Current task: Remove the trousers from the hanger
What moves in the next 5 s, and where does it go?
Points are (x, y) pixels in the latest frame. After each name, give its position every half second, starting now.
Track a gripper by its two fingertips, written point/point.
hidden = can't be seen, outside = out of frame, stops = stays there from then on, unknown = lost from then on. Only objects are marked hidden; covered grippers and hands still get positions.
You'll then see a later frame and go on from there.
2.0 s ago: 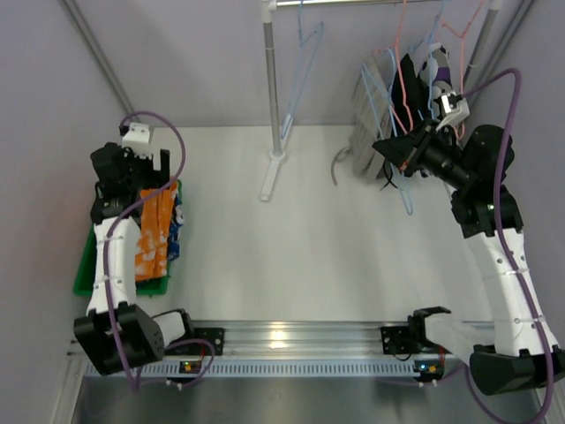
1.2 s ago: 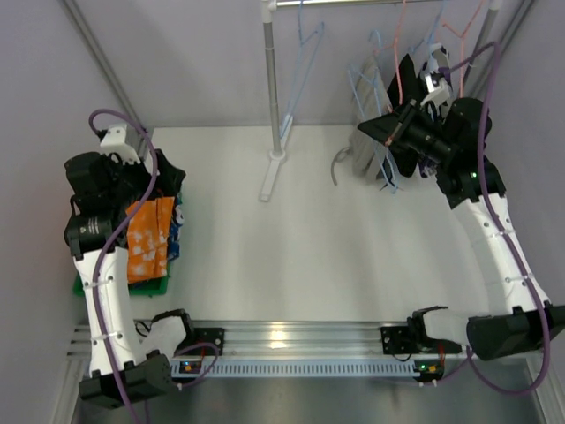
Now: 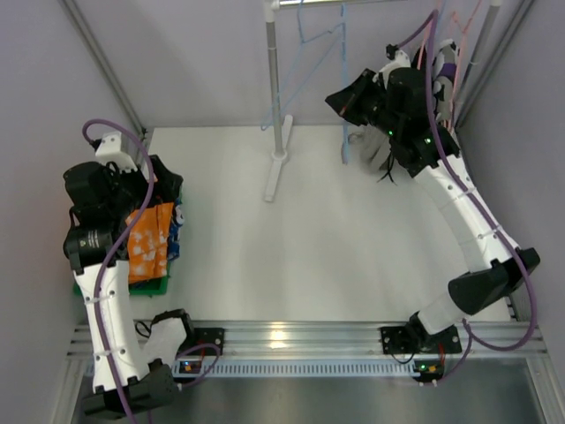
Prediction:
light blue wire hanger: (344, 84) (350, 84) (330, 65) (313, 67) (320, 67) (312, 66) (309, 67) (310, 68) (313, 66) stops
pink wire hanger: (415, 78) (421, 78) (428, 79) (425, 79) (421, 78) (420, 78) (420, 78) (420, 78) (419, 78) (404, 72) (393, 66)
robot's right gripper: (327, 100)/(327, 100) (332, 77)/(332, 77) (311, 72)/(311, 72) (300, 81)/(312, 86) (346, 77)/(373, 77) (413, 52)/(442, 58) (405, 62)/(427, 71) (407, 59)/(430, 68) (399, 66)/(419, 74) (385, 68)/(389, 70) (376, 65)/(379, 68)

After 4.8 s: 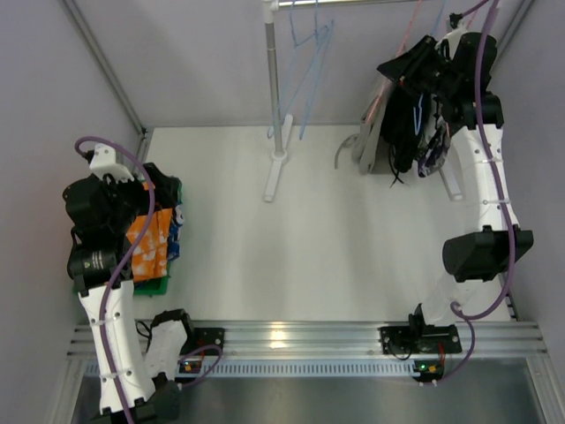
pink wire hanger: (395, 67) (390, 64) (390, 64) (392, 66) (393, 58) (404, 71) (416, 75) (417, 101) (419, 126) (422, 128) (421, 133)
grey trousers: (376, 122) (373, 125) (375, 127) (374, 122) (375, 88) (380, 85) (380, 160) (364, 220) (359, 234) stops
robot's left gripper: (141, 185)/(175, 179) (141, 185)/(175, 179) (142, 185)/(175, 179) (143, 187)/(176, 180) (143, 182)/(176, 178) (152, 161)/(187, 171) (203, 124)/(235, 154) (311, 190)/(318, 227) (337, 222)/(342, 254) (343, 211)/(361, 231) (343, 222)/(354, 230)
robot's right gripper: (378, 69)/(381, 71) (375, 57)/(379, 63) (361, 58)/(362, 61) (365, 66)/(365, 66) (365, 48)/(365, 48) (373, 72)/(373, 72) (383, 95)/(383, 95) (379, 128)/(379, 128) (391, 155)/(391, 155) stops

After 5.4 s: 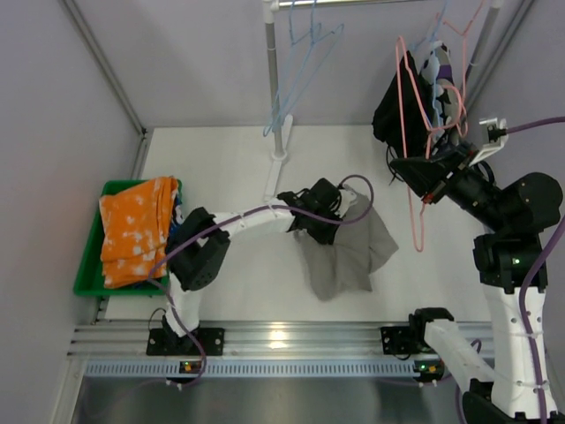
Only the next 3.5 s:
pink wire hanger: (420, 135) (418, 140) (414, 142) (409, 141) (405, 140) (400, 176) (380, 223) (336, 261)
grey trousers: (346, 244) (290, 189) (186, 162) (79, 191) (129, 227) (244, 201) (266, 248) (266, 253)
robot's left gripper: (329, 240)/(331, 241) (286, 169)/(287, 171) (155, 122)/(158, 122) (80, 175)/(84, 174) (134, 208)/(137, 208) (221, 176)/(223, 177) (232, 201)/(257, 215) (196, 183)/(229, 192)
robot's right gripper: (391, 160)/(391, 160) (391, 168)/(391, 168) (389, 169)/(389, 169) (385, 167)/(385, 167) (383, 166)/(383, 166) (381, 198)/(381, 198) (368, 226)/(379, 218) (373, 207)/(396, 193)

